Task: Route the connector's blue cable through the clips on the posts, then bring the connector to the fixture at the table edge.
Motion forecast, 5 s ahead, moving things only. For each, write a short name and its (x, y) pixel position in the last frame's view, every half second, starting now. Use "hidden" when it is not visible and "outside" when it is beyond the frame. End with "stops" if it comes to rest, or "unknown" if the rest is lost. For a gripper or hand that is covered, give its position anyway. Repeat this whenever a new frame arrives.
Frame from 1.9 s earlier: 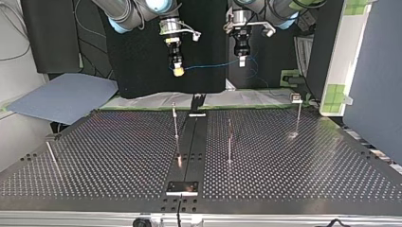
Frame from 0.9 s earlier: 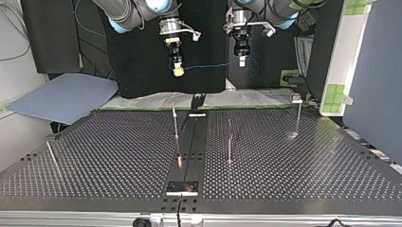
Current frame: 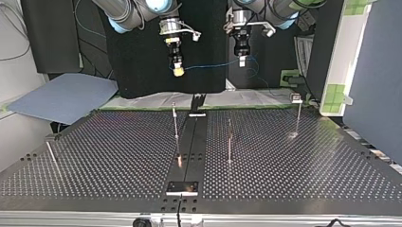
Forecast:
thin blue cable with connector: (234, 62) (234, 62) (234, 62) (234, 62) (234, 62) (234, 62) (234, 62) (234, 61) (230, 58) (228, 58) (225, 68)
robot's right gripper: (180, 72) (180, 72) (180, 72) (180, 72) (180, 72) (180, 72) (180, 72) (179, 72) (165, 59) (165, 60) (167, 74)

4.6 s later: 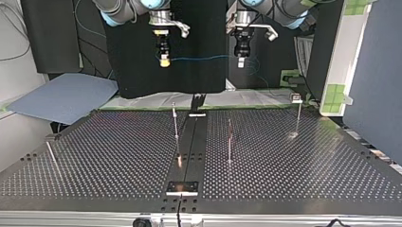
thin blue cable with connector: (228, 58) (225, 70) (221, 82) (218, 92) (217, 101) (217, 109) (217, 113) (217, 117) stops
robot's left gripper: (241, 67) (246, 74) (247, 87) (250, 100) (249, 109) (254, 119) (253, 124) (257, 133) (256, 134) (258, 140) (256, 144)
robot's right gripper: (166, 62) (166, 78) (156, 95) (145, 102) (145, 109) (141, 115) (144, 115) (143, 115) (141, 118) (138, 119) (142, 121)

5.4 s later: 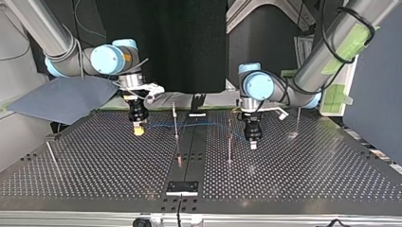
robot's left gripper: (254, 148) (255, 149) (256, 149) (256, 150) (255, 149) (254, 141) (251, 133) (246, 116) (239, 111) (240, 116) (241, 116)
robot's right gripper: (142, 129) (142, 137) (145, 140) (145, 141) (145, 141) stops

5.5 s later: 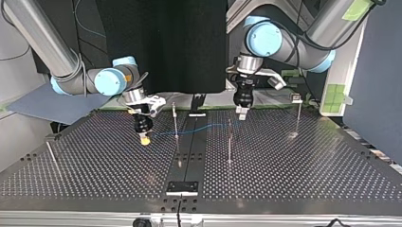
robot's left gripper: (241, 115) (239, 115) (229, 111) (214, 111) (197, 108) (210, 116) (211, 120) (209, 129) (211, 133) (214, 141) (211, 139)

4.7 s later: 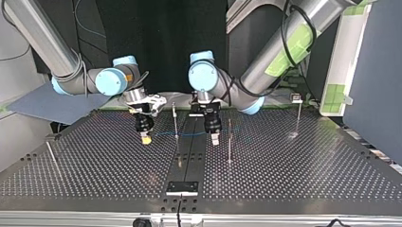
thin blue cable with connector: (223, 130) (222, 130) (223, 130) (222, 127) (220, 121) (219, 114) (218, 112) stops
robot's left gripper: (215, 140) (210, 138) (216, 138) (214, 130) (208, 122) (206, 113) (200, 105) stops
robot's right gripper: (149, 137) (150, 137) (150, 137) (148, 131) (139, 124) (139, 114) (139, 101) (142, 95) (142, 99) (139, 105) (139, 105)

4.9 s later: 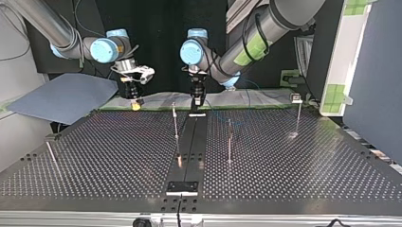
thin blue cable with connector: (217, 111) (217, 111) (216, 112) (215, 113) (215, 113) (214, 113) (213, 114) (210, 114) (207, 115) stops
robot's left gripper: (198, 104) (198, 105) (196, 105) (195, 110) (197, 113) (197, 116) (196, 116) (198, 124) (199, 129) (199, 133) (199, 133)
robot's right gripper: (139, 105) (138, 105) (131, 106) (130, 106) (130, 107) (129, 107) (129, 108) (126, 111) (127, 113) (128, 119) (129, 121)

